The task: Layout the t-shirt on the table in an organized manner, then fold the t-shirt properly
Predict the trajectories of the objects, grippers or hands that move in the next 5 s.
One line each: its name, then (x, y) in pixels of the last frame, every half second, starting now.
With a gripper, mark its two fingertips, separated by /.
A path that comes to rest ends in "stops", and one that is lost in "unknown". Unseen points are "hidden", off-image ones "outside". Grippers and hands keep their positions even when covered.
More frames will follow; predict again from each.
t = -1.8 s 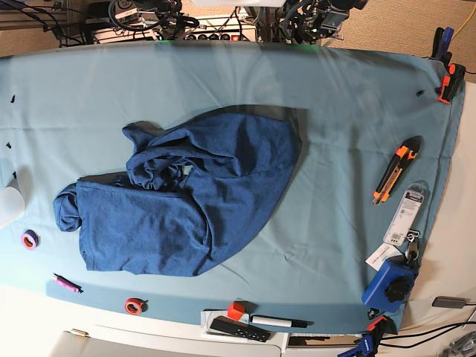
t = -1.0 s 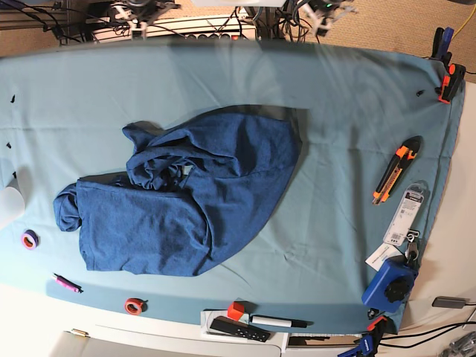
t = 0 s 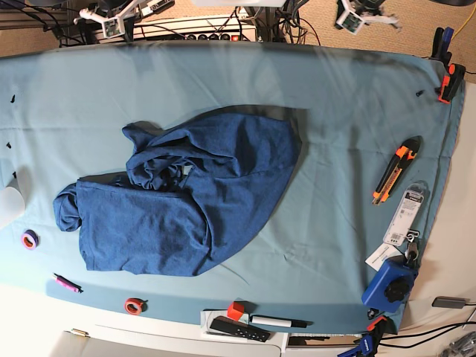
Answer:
robot's left gripper: (341, 31)/(340, 31) (282, 40)/(281, 39) (303, 104)/(303, 103) (291, 68)/(290, 67) (353, 62)/(353, 61) (323, 151)/(322, 150) (280, 127)/(271, 116) (292, 138)/(274, 119) stops
robot's right gripper: (131, 31)/(130, 31) (106, 72)/(106, 72) (100, 114)/(100, 114) (100, 119)/(100, 119) (100, 118)/(100, 118) (96, 117)/(96, 117) (96, 148)/(74, 149) (89, 160)/(64, 160) (77, 162)/(56, 168) (82, 180)/(60, 187) (92, 175)/(71, 183)

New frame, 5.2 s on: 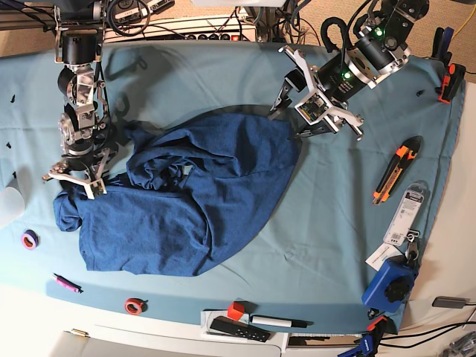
blue t-shirt: (184, 193) (184, 193) (185, 192) (186, 190) (186, 187) (187, 184) (189, 180) (190, 178) (190, 178) (190, 178) (191, 173)
robot's left gripper: (292, 142)/(274, 123) (297, 146)/(278, 129) (298, 154)/(279, 136) (303, 156)/(285, 140) (302, 159)/(284, 142) (276, 156)/(258, 137) (261, 147)/(246, 125) (253, 122)/(243, 101) (238, 128)/(227, 107) (224, 111)/(224, 111) (234, 121)/(233, 120)
robot's right gripper: (91, 181)/(72, 189) (81, 183)/(80, 184) (66, 187)/(65, 188) (56, 162)/(55, 162) (80, 115)/(79, 116) (139, 117)/(138, 118) (221, 79)/(220, 80) (235, 80)/(234, 81) (239, 83)/(238, 84) (240, 85)/(239, 86) (227, 89)/(208, 108)

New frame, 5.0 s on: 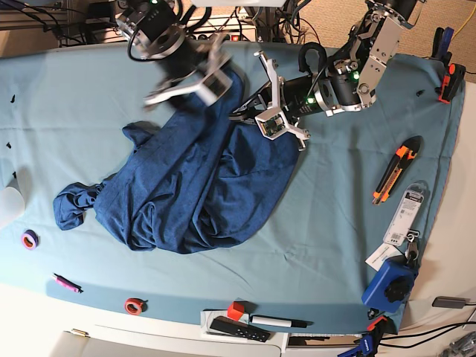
blue t-shirt: (191, 173) (191, 171) (191, 171) (189, 171) (188, 167) (188, 152) (186, 147) (186, 147) (186, 147) (167, 193) (172, 179)
robot's left gripper: (234, 121)/(233, 120) (238, 127)/(231, 114) (239, 127)/(232, 114) (243, 134)/(235, 121) (260, 138)/(252, 128) (258, 150)/(251, 140) (258, 163)/(250, 152) (262, 181)/(253, 171) stops
robot's right gripper: (227, 89)/(208, 108) (136, 169)/(109, 179) (119, 208)/(96, 213) (109, 203)/(107, 204) (93, 202)/(90, 203) (146, 102)/(143, 104) (143, 163)/(118, 172) (141, 204)/(121, 205) (173, 194)/(171, 194) (129, 278)/(127, 278) (167, 246)/(165, 247)

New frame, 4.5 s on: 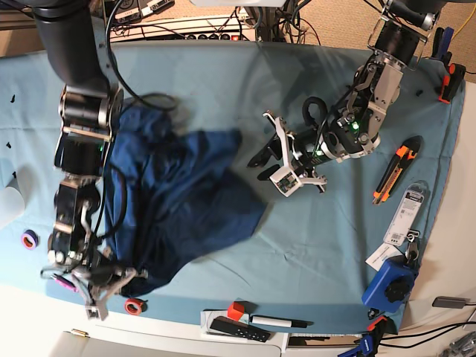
blue t-shirt: (167, 193) (172, 179) (177, 165) (178, 158) (178, 158) (178, 158) (178, 155) (177, 147) (176, 147) (175, 145) (174, 142)
robot's right gripper: (129, 278)/(127, 278) (167, 246)/(165, 247) (213, 113)/(211, 115) (179, 155)/(162, 166) (160, 166)/(139, 174) (150, 143)/(148, 144) (159, 101)/(158, 102) (193, 83)/(176, 96) (156, 193)/(134, 199) (176, 211)/(159, 212) (177, 193)/(176, 193)

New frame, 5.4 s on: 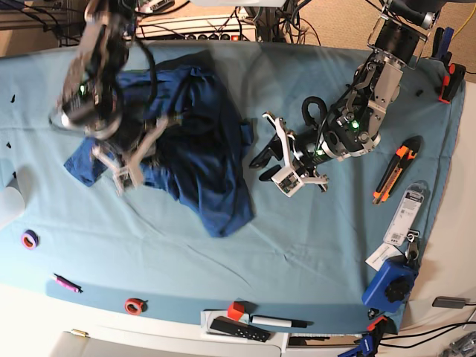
blue t-shirt: (174, 140) (170, 132) (170, 132) (170, 132) (170, 132) (170, 133) (170, 135) (170, 157) (182, 187) (187, 177) (188, 175)
robot's left gripper: (263, 182)/(254, 172) (263, 183)/(254, 173) (233, 203)/(219, 191) (211, 210)/(197, 202) (208, 221)/(194, 214) (201, 204)/(186, 197) (184, 220)/(184, 219) (196, 276)/(196, 276) (253, 350)/(252, 350) (277, 311)/(277, 311) (291, 270)/(291, 270)
robot's right gripper: (167, 163)/(166, 163) (170, 98)/(169, 99) (176, 95)/(175, 96) (176, 95)/(175, 96) (176, 95)/(175, 96) (176, 96)/(175, 97) (175, 108)/(174, 108) (141, 182)/(139, 182) (122, 221)/(120, 221) (140, 189)/(140, 189) (145, 187)/(145, 187)

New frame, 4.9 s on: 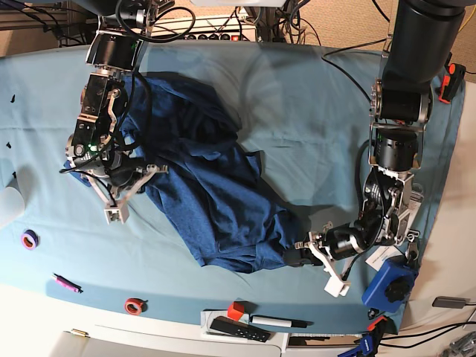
blue t-shirt: (187, 174) (190, 178) (189, 178) (189, 178) (182, 179) (175, 180) (173, 181) stops
robot's left gripper: (290, 267)/(289, 267) (311, 295)/(311, 295) (313, 288)/(291, 285) (306, 286)/(284, 284) (305, 281)/(284, 278) stops
robot's right gripper: (145, 179)/(145, 179) (156, 224)/(137, 226) (193, 213)/(177, 214) (204, 214)/(201, 215) (150, 216)/(148, 216) (159, 216)/(141, 216) (155, 242)/(137, 243) (165, 228)/(148, 227) (145, 241)/(139, 241) (116, 234)/(110, 232) (151, 237)/(134, 236)

